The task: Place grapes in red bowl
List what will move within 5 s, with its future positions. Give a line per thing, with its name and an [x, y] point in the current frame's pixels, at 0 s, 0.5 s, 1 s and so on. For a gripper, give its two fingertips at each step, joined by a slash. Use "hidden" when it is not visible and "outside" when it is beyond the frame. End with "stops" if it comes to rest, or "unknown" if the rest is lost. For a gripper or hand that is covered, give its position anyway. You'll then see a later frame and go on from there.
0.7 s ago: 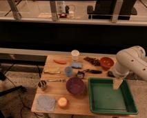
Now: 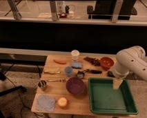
robot's right gripper: [115, 86]/[111, 69] [115, 86]/[111, 69] [115, 86]/[111, 69] [115, 86]/[111, 69] [113, 85]/[109, 69] [109, 84]/[106, 68] [107, 83]/[105, 67] [104, 83]/[102, 67] [102, 82]/[100, 66] [98, 81]/[96, 66] [95, 81]/[93, 66]

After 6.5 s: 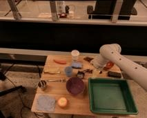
robot's right gripper: [92, 76]/[90, 62] [91, 69]/[89, 57] [90, 68]/[89, 56] [91, 68]/[90, 55] [92, 65]/[91, 53] [94, 68]/[93, 55] [92, 66]/[91, 53] [92, 66]/[92, 53] [92, 65]/[93, 53] [93, 64]/[94, 52] [94, 64]/[95, 53]

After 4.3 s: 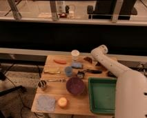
bunch of dark grapes: [93, 62] [93, 62] [93, 62] [94, 62] [94, 63] [94, 63] [94, 63] [95, 63] [96, 64] [97, 64] [98, 65]
robot's right gripper: [93, 64]/[93, 52] [94, 64]/[95, 52] [94, 64]/[95, 53] [95, 63]/[96, 56] [96, 63]/[97, 58] [97, 60]/[97, 60] [98, 60]/[98, 59] [98, 61]/[98, 60] [98, 61]/[98, 60] [98, 61]/[98, 59] [101, 63]/[100, 57]

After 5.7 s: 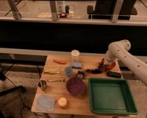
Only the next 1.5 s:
bunch of dark grapes: [102, 67] [104, 68] [100, 64] [97, 61]
robot's right gripper: [105, 63]/[105, 59] [106, 64]/[106, 60] [104, 59]/[104, 58] [99, 55]/[99, 54]

